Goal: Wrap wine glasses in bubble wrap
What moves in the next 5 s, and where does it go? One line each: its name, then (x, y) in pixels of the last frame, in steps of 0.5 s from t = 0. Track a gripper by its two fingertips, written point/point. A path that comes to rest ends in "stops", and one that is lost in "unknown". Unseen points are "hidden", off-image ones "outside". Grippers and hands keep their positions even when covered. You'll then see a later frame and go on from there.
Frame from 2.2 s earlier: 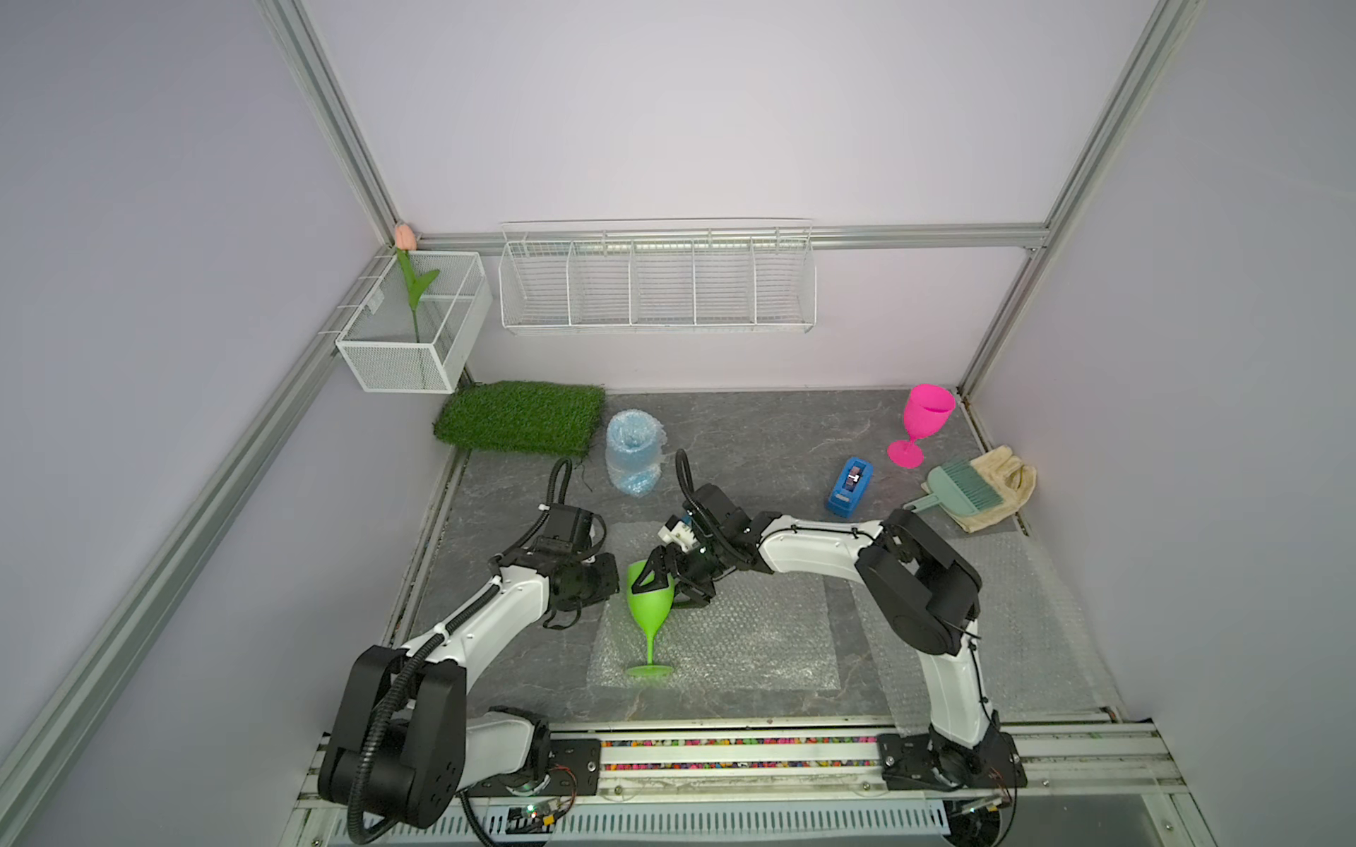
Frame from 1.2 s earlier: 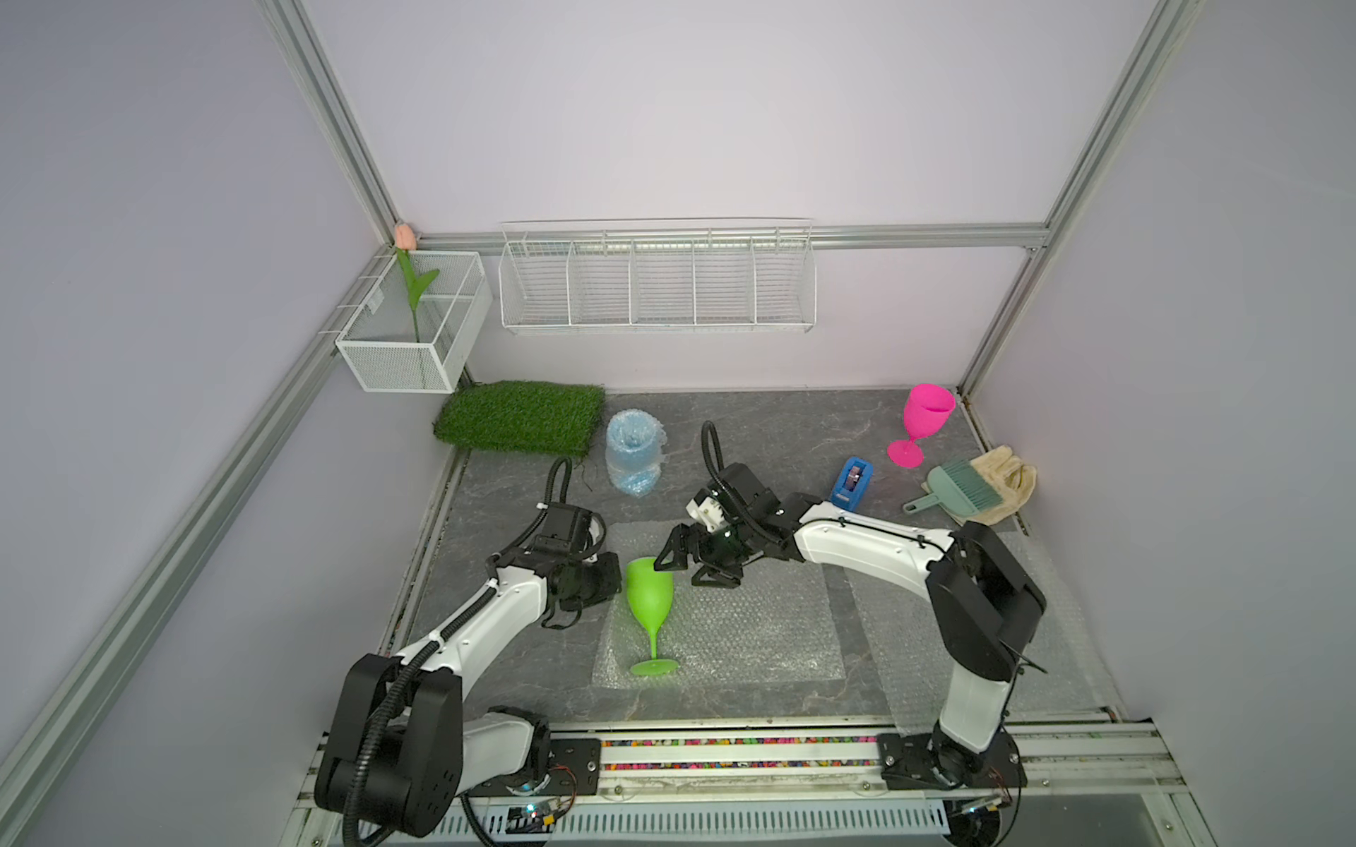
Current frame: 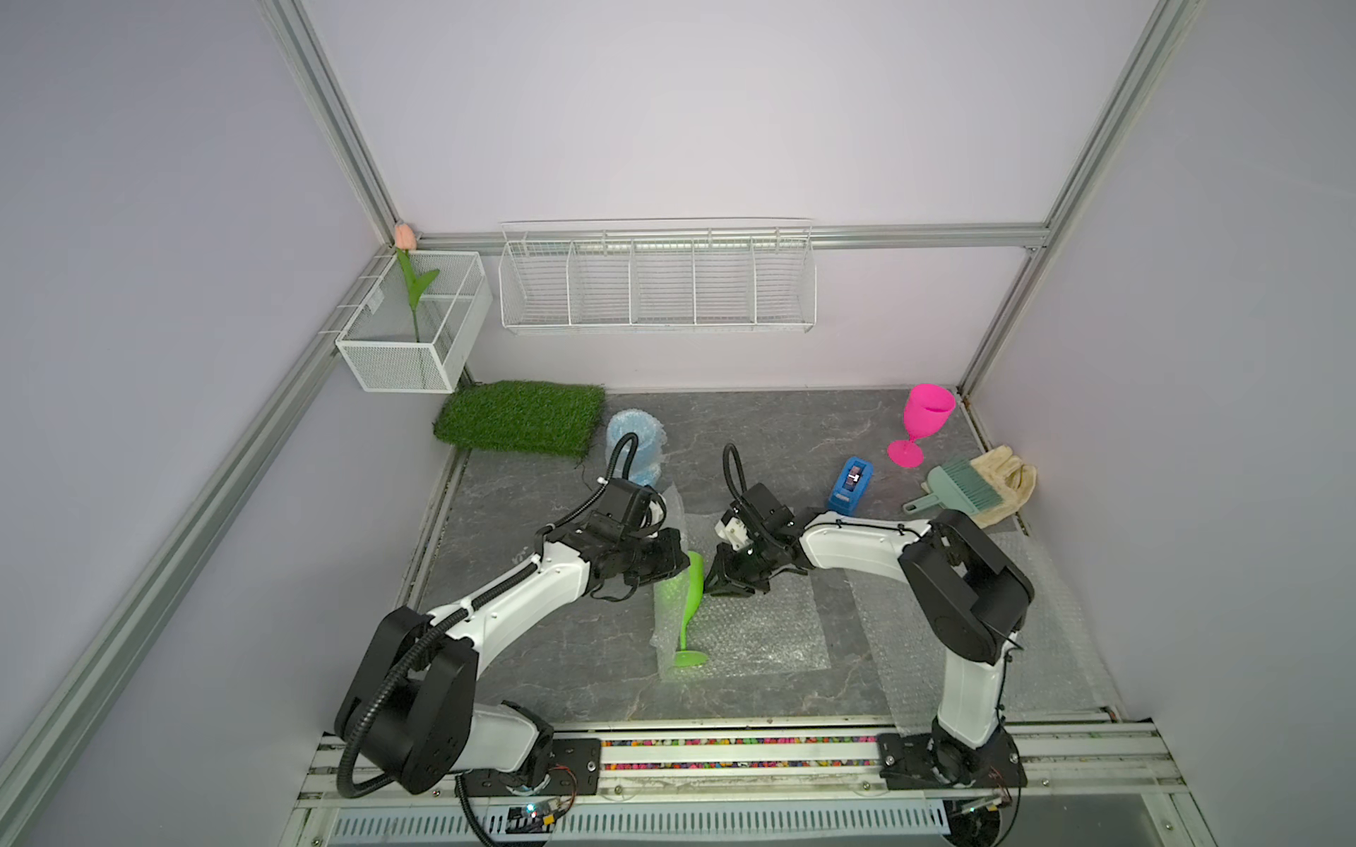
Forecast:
robot's left gripper: (686, 563)/(688, 563) (719, 562)/(720, 562) (723, 563)/(724, 563) (696, 548)/(723, 542) (671, 571)/(720, 570) (689, 577)/(733, 576) (698, 575)/(734, 571) (674, 579)/(705, 568) (672, 584)/(701, 573) (672, 591)/(700, 580) (681, 591)/(707, 580)
robot's right gripper: (703, 590)/(711, 593) (731, 549)/(744, 556) (716, 546)/(720, 549) (724, 545)/(725, 545) (733, 548)/(734, 549) (752, 555)/(757, 558) (761, 548)/(779, 554) (747, 595)/(761, 600) (760, 591)/(770, 593) (776, 588)/(788, 590) (714, 621)/(724, 622)

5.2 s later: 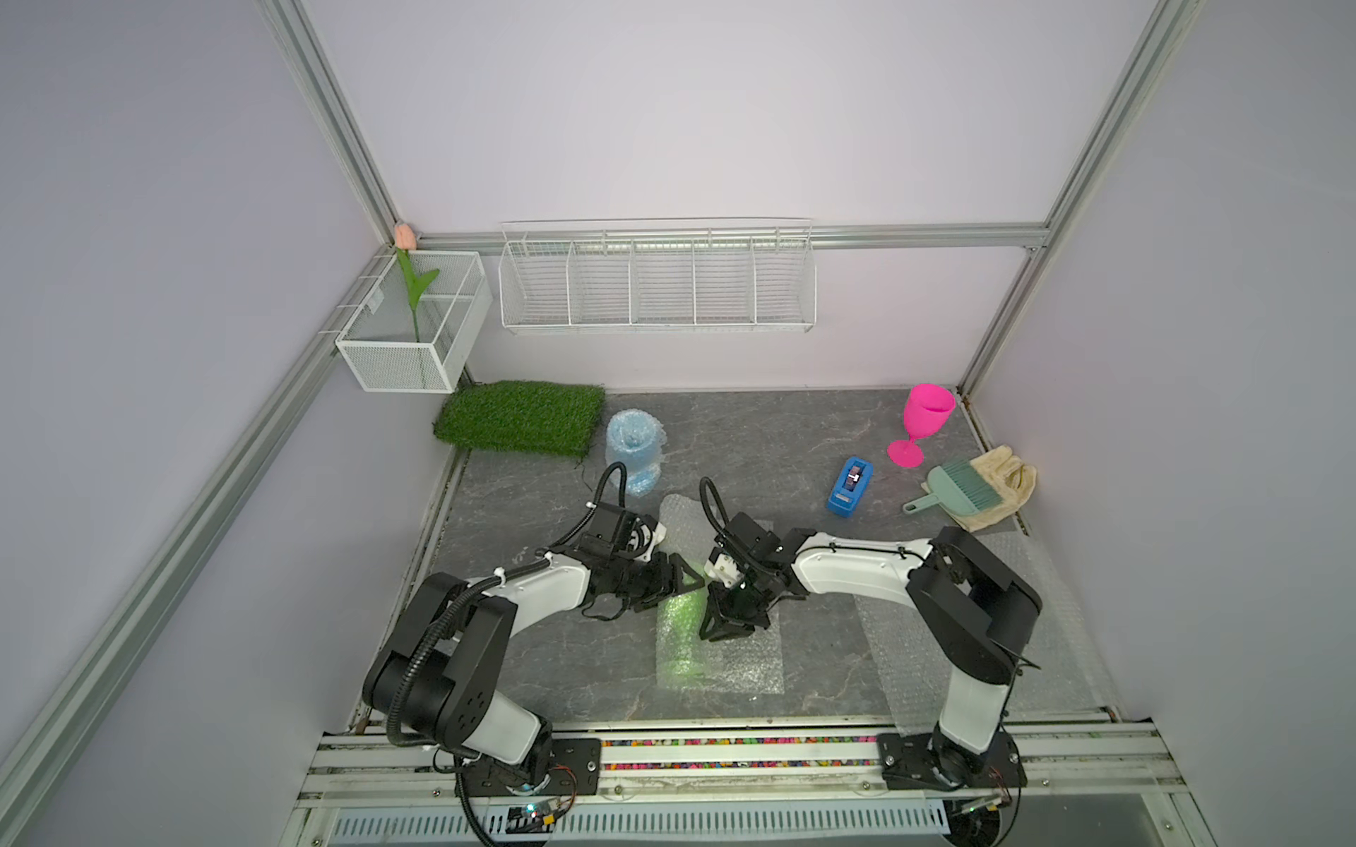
green plastic wine glass: (684, 616) (681, 621) (684, 621) (689, 620) (695, 619) (701, 618) (704, 618) stops
robot's left gripper: (676, 597)/(702, 585) (669, 597)/(697, 587) (670, 589)/(705, 589) (673, 589)/(709, 589) (675, 593)/(712, 587) (677, 594)/(714, 584) (679, 595)/(715, 582) (681, 595)/(716, 580) (680, 595)/(714, 579) (651, 575)/(702, 553) (607, 580)/(652, 561)
robot's right gripper: (700, 638)/(709, 639) (697, 651)/(703, 653) (744, 634)/(759, 638) (745, 645)/(763, 655) (749, 645)/(752, 647) (736, 625)/(737, 626) (703, 632)/(718, 634) (709, 654)/(741, 648) (724, 642)/(734, 639) (743, 641)/(744, 640) (760, 638)/(761, 636)

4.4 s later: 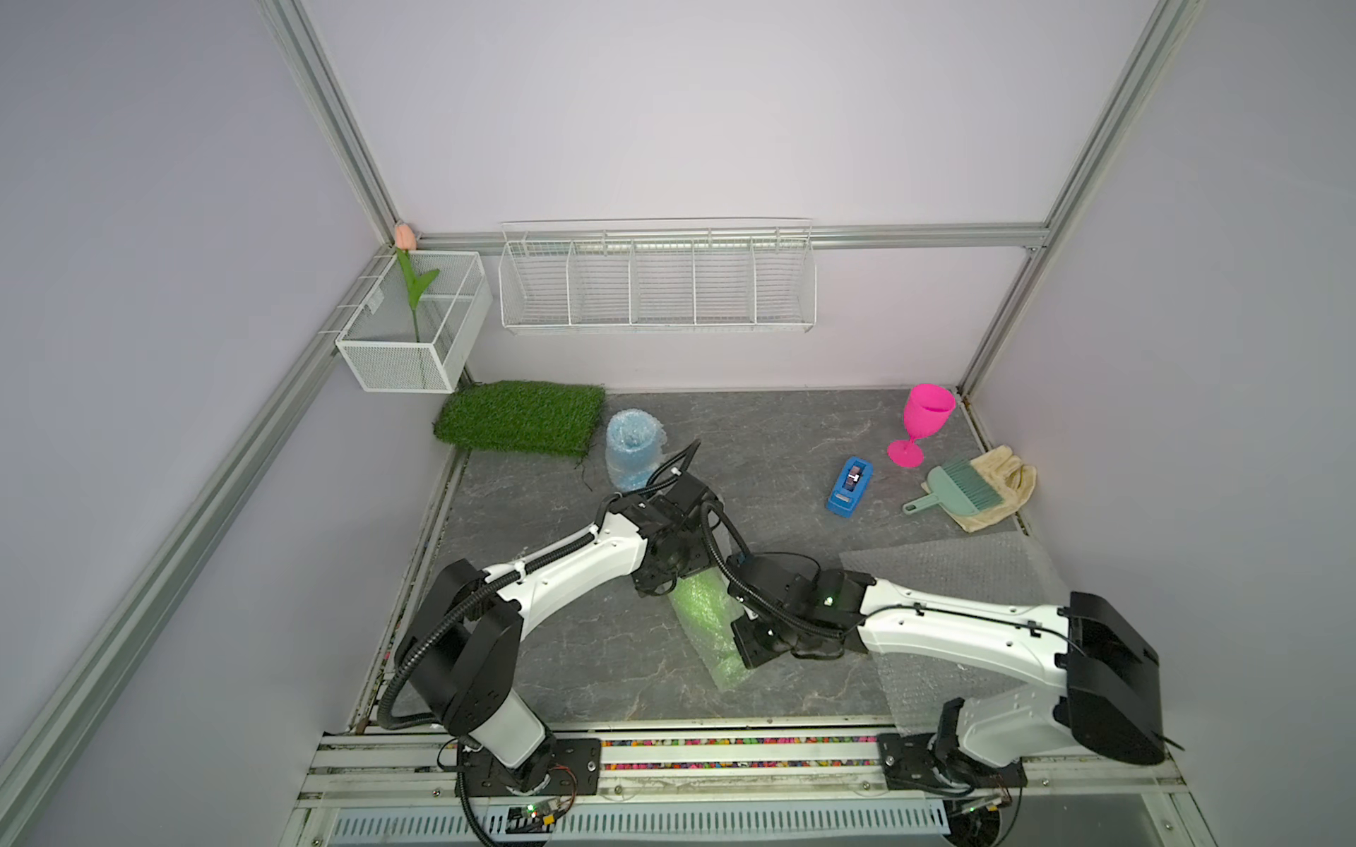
green plastic wine glass: (710, 616) (710, 620) (716, 635) (725, 641) (736, 639) (742, 634) (741, 632) stops
bubble wrap sheet: (706, 603) (697, 606) (692, 620) (694, 628) stops
robot's left gripper: (657, 581)/(708, 558) (615, 583)/(660, 563) (605, 532)/(613, 530) (653, 534)/(679, 563) (679, 540)/(690, 589) (683, 572)/(685, 615) (688, 603)/(687, 649) (681, 616)/(681, 651) (677, 624)/(677, 639) (674, 627)/(674, 631) (669, 623)/(669, 626)
robot's right gripper: (740, 641)/(742, 640) (758, 635)/(759, 634) (772, 641)/(772, 639) (775, 637)/(775, 635) (784, 624)/(784, 622) (790, 618)/(790, 616) (785, 615)/(785, 613) (783, 615)/(783, 613) (781, 613)/(782, 612) (787, 605)/(792, 583) (830, 519)/(843, 517)

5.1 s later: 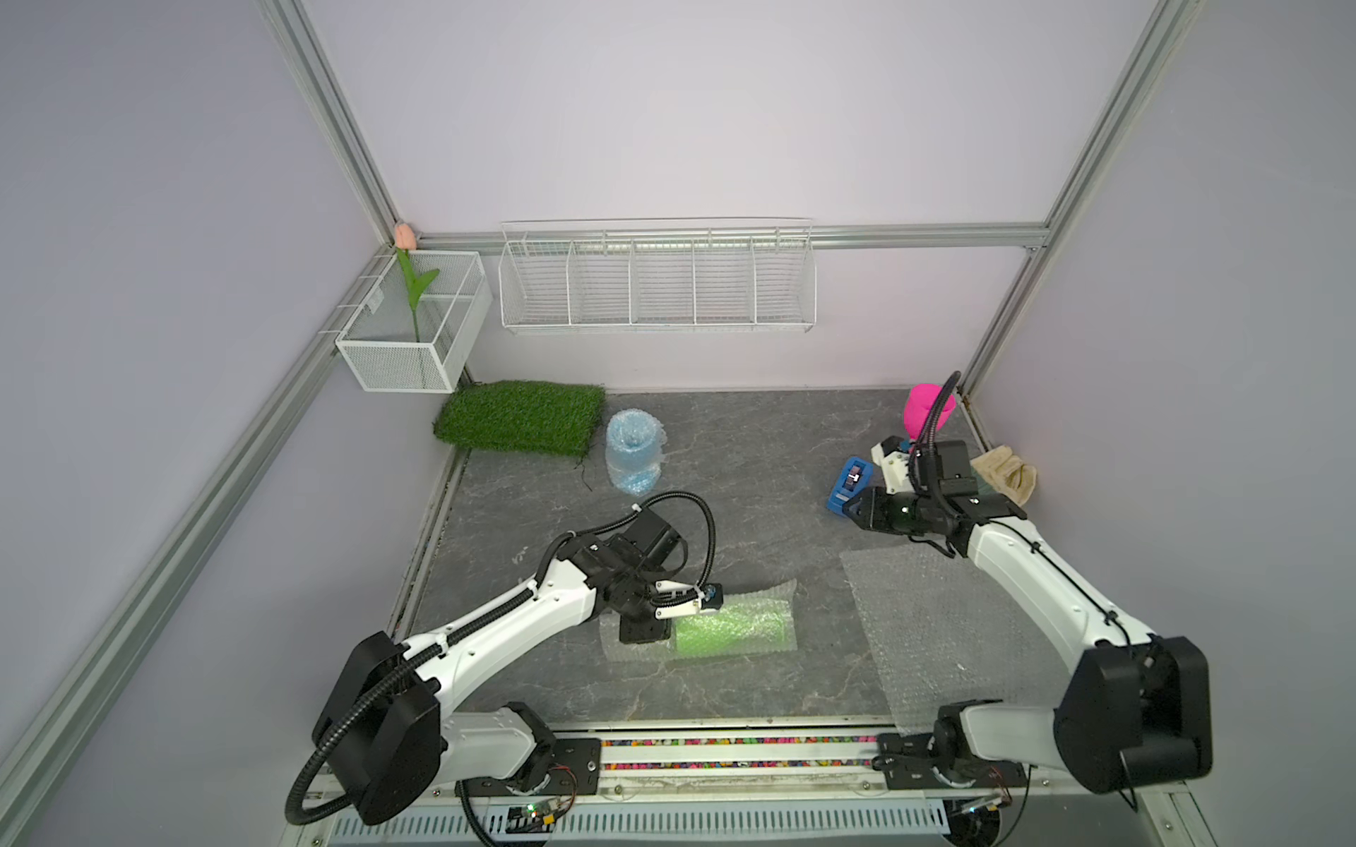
robot's right gripper: (843, 508)/(857, 511) (851, 495)/(858, 504) (844, 486)/(849, 494) (843, 486)/(844, 489) (844, 480)/(845, 481) (835, 485)/(835, 486) (810, 542)/(811, 543) (781, 576)/(789, 587) (828, 522)/(840, 535) (834, 503)/(843, 516) (832, 498)/(836, 506)

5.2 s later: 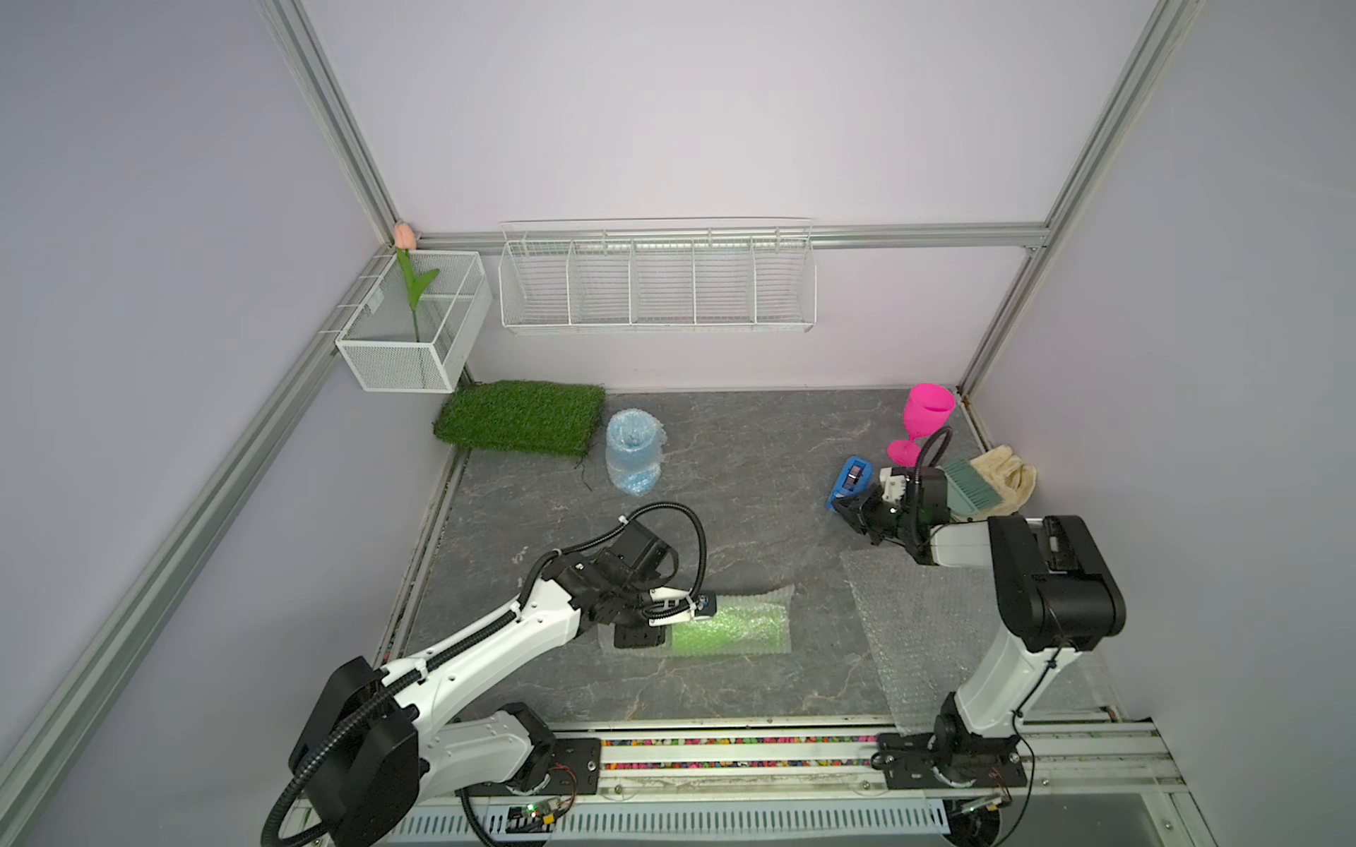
robot's right gripper: (833, 501)/(834, 503) (834, 505)/(835, 506) (843, 516)/(844, 517) (833, 477)/(834, 478) (794, 514)/(795, 513) (752, 631)/(752, 630) (732, 661)/(733, 659) (729, 588)/(730, 586) (723, 577)/(724, 576) (747, 605)/(757, 593) (763, 597)/(777, 565)

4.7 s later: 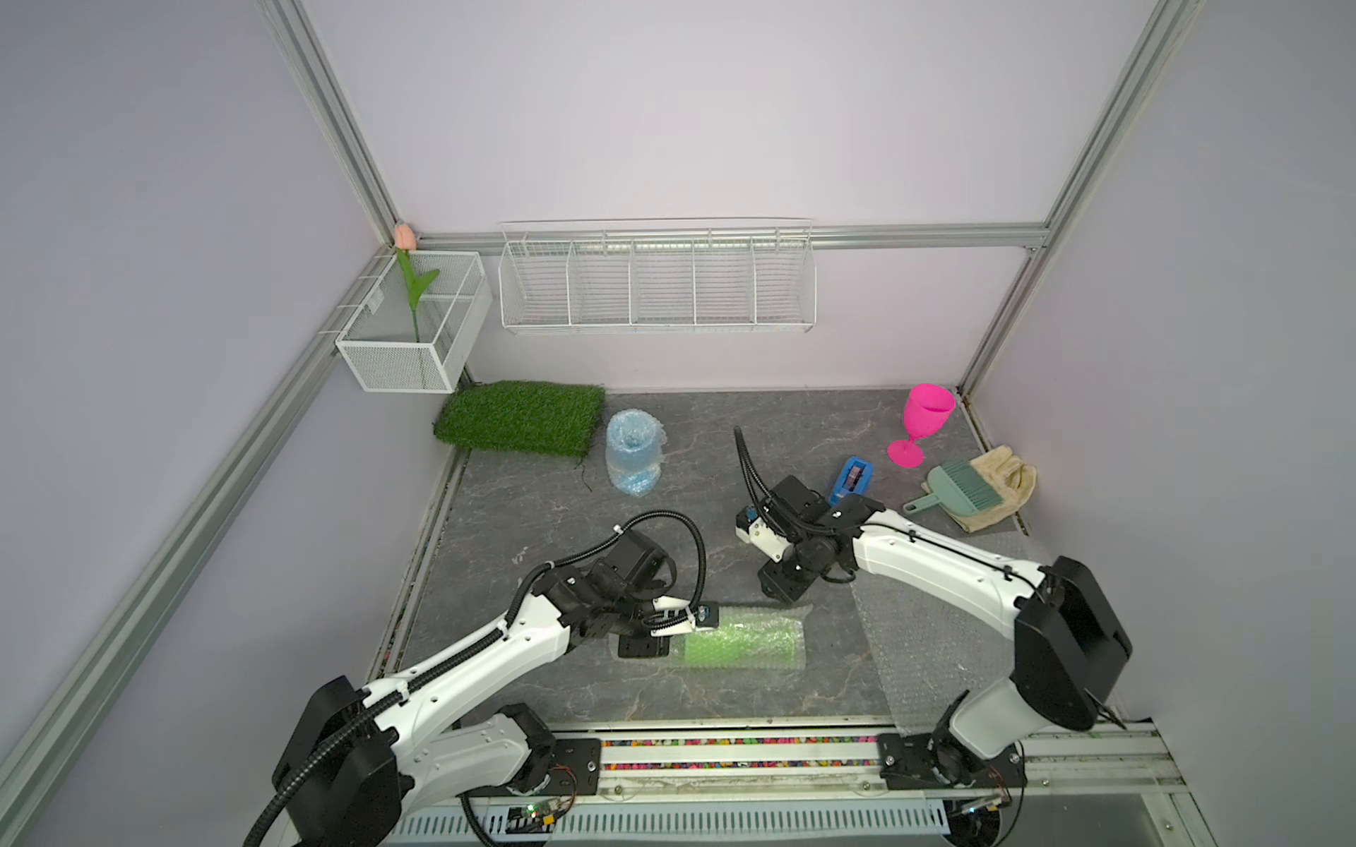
green plastic wine glass: (739, 637) (739, 637) (739, 637) (733, 630) (735, 619) (737, 608) (748, 645) (750, 650) (730, 640) (704, 627) (696, 620)
bubble wrap sheet: (710, 637) (710, 637) (709, 637) (705, 626) (704, 609) (703, 593) (711, 635) (715, 644) (704, 632) (689, 612) (690, 601)
robot's left gripper: (676, 629)/(676, 631) (676, 630)/(676, 631) (676, 629)/(676, 631) (670, 602)/(671, 616) (634, 560)/(649, 613) (597, 559)/(628, 627) (608, 578)/(632, 654) (629, 621)/(634, 648) (631, 615)/(631, 618) (655, 586)/(655, 588) (672, 568)/(672, 570)
robot's right gripper: (766, 592)/(782, 574) (754, 635)/(759, 593) (754, 632)/(754, 620) (753, 618)/(753, 616) (762, 608)/(762, 606) (767, 602)/(767, 599) (775, 635)/(775, 633) (779, 640)/(779, 637) (753, 633)/(753, 631) (714, 620)/(714, 618) (707, 612)/(708, 610)

